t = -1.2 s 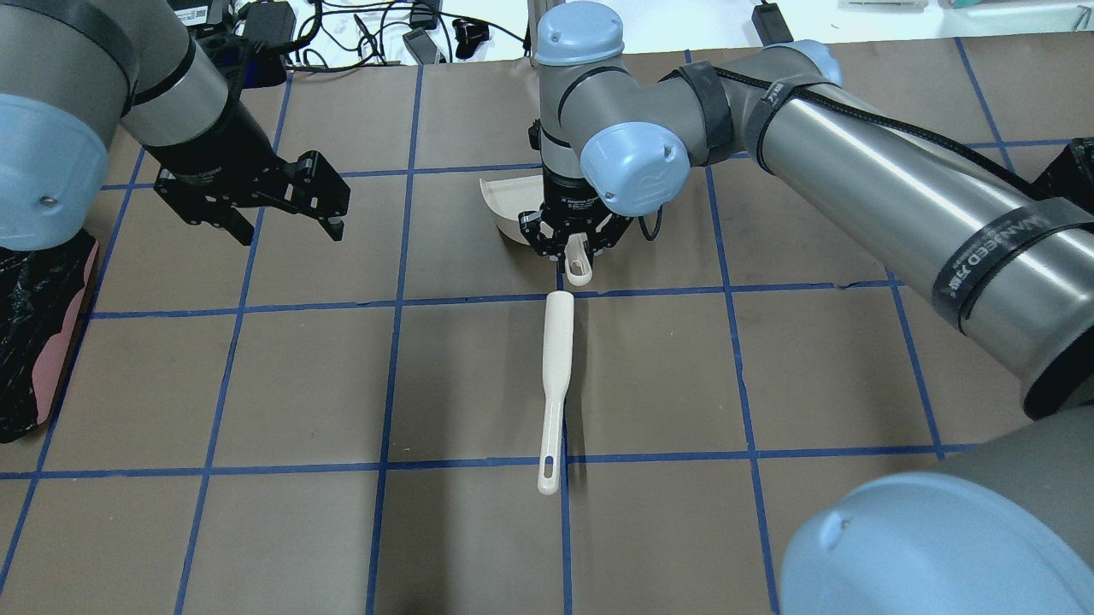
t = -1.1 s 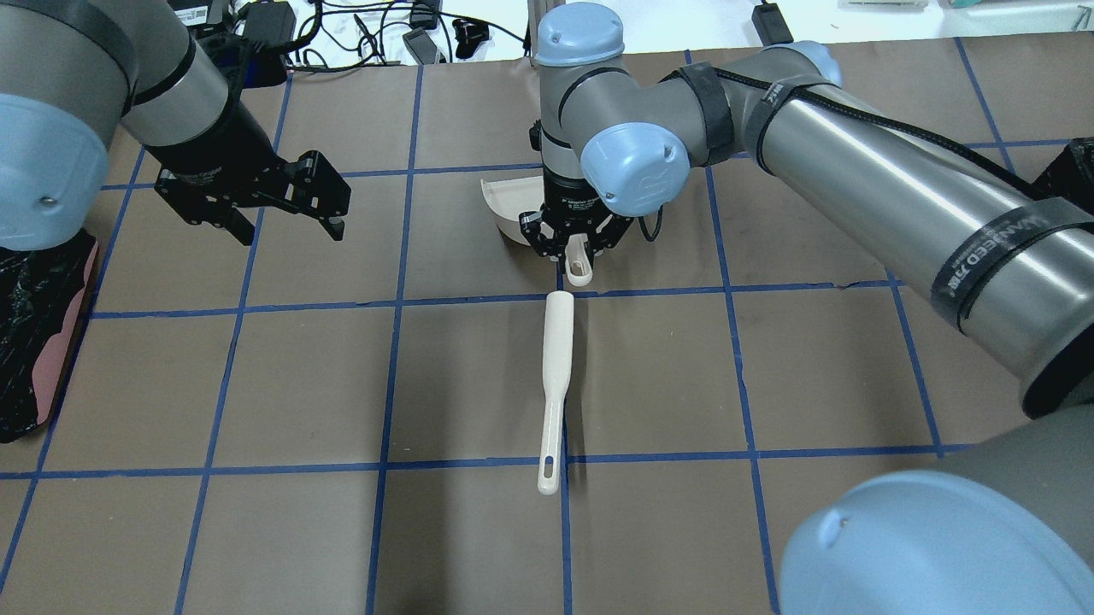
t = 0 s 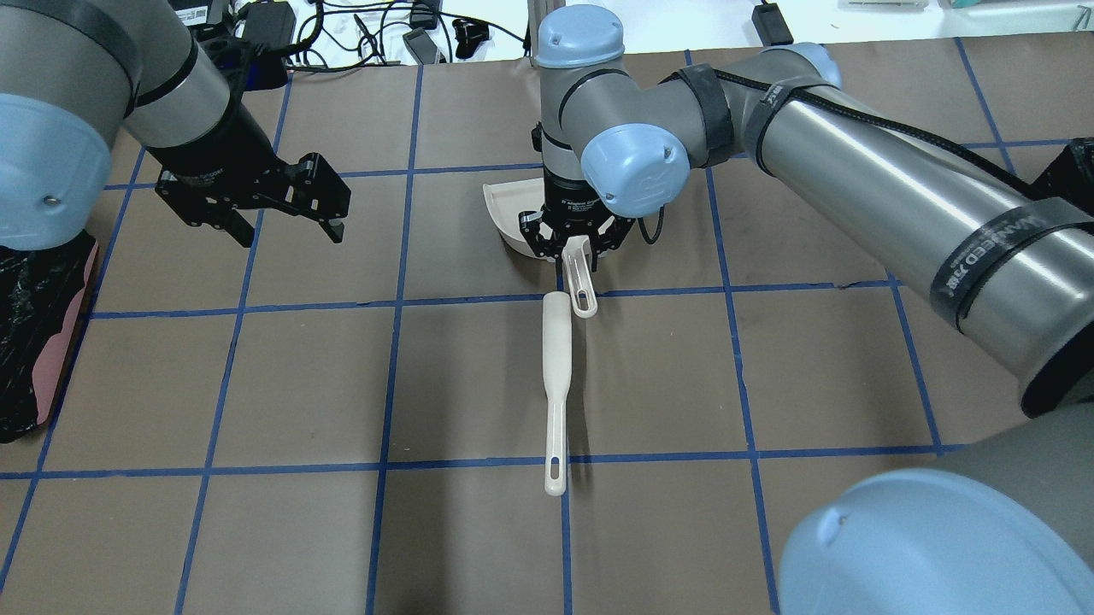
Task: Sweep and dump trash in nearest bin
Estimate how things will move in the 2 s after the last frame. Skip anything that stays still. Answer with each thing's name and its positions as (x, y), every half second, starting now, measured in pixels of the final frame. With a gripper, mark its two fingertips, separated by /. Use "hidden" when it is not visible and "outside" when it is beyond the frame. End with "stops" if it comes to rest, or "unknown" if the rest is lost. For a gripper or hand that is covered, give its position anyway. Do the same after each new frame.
robot's left gripper: (253, 240)/(336, 235) (253, 239)/(336, 235) (253, 235)/(336, 230) (247, 222)/(331, 216) (231, 217)/(315, 210)
robot's right gripper: (558, 275)/(588, 273) (555, 259)/(594, 256) (595, 204)/(642, 202) (703, 155)/(768, 150) (751, 162)/(835, 151)

